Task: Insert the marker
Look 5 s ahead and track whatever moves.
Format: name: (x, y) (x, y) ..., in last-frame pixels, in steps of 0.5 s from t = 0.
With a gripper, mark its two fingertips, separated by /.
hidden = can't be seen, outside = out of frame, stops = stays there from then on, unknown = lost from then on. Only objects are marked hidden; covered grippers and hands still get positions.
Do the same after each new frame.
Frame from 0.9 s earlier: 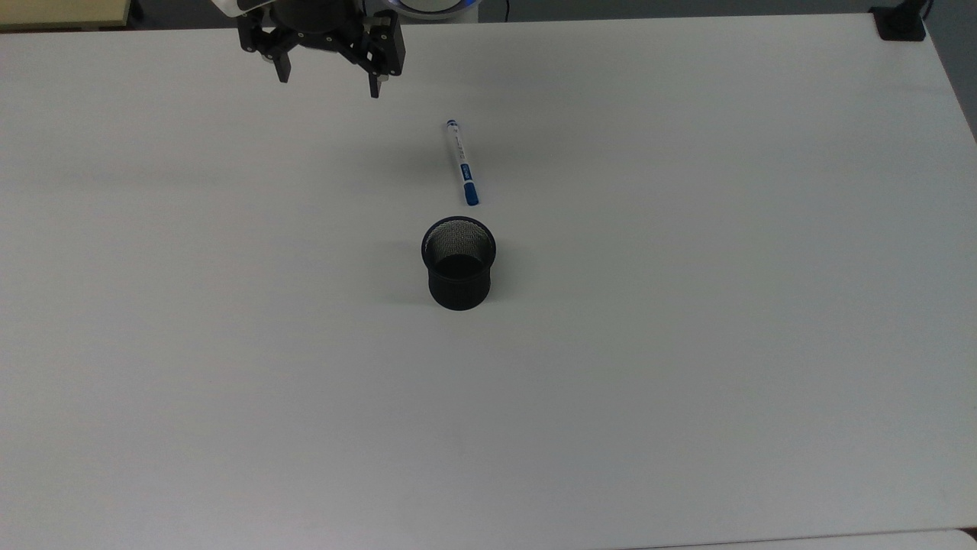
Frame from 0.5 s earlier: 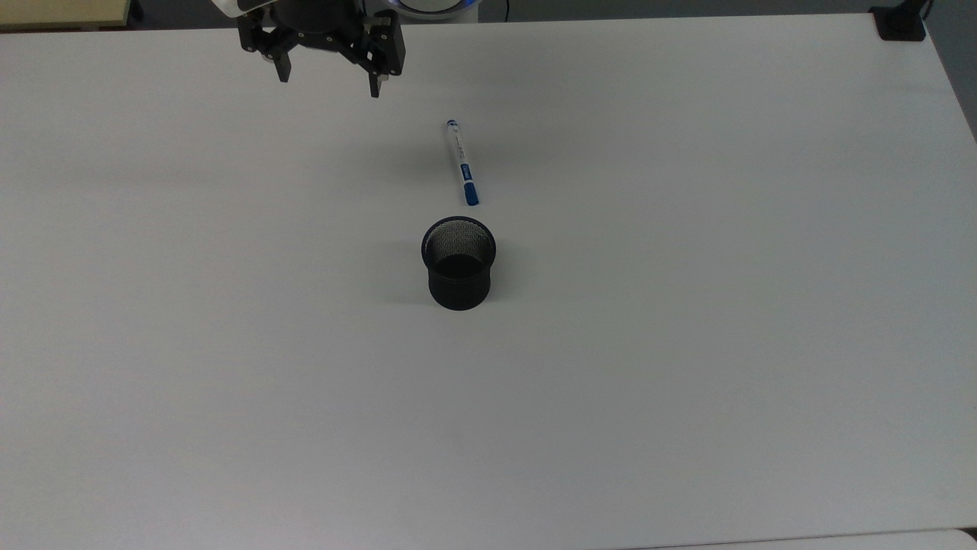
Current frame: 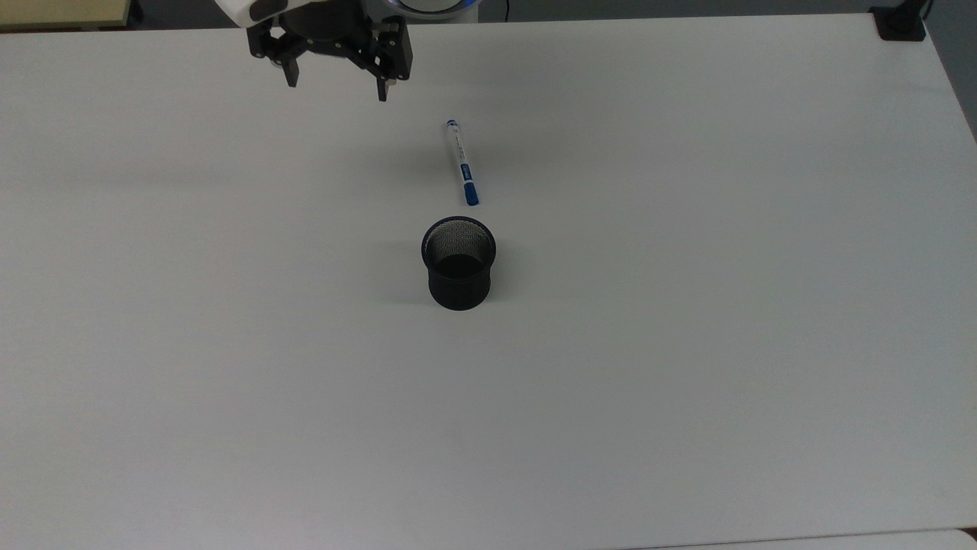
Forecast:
white marker with blue cap: (463, 162) (463, 162) (463, 162) (463, 162) (463, 162) (465, 162) (468, 162) hidden (444, 151) (420, 192) (428, 228)
gripper: (299, 87)/(379, 99) (361, 132)/(436, 137) (418, 162)/(483, 161) (446, 191)/(500, 186) (460, 195)/(495, 191) (466, 203)/(492, 200) (473, 203)/(484, 202) (463, 188)/(474, 186) (452, 163)/(466, 161) (408, 218)/(423, 218) (414, 255)/(428, 255)

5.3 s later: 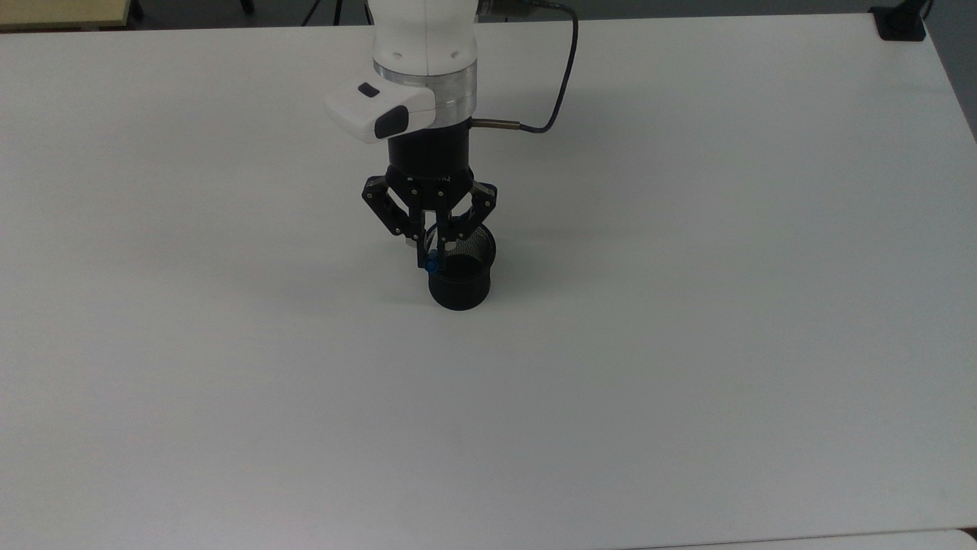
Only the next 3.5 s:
white marker with blue cap: (432, 249) (440, 255) (442, 258) (466, 262) stops
gripper: (426, 265)/(440, 266) (436, 269)/(450, 270) (435, 274)/(452, 276) (423, 274)/(465, 279) (400, 227)/(475, 238) (385, 126)/(462, 131) (335, 87)/(414, 90) (319, 81)/(398, 88)

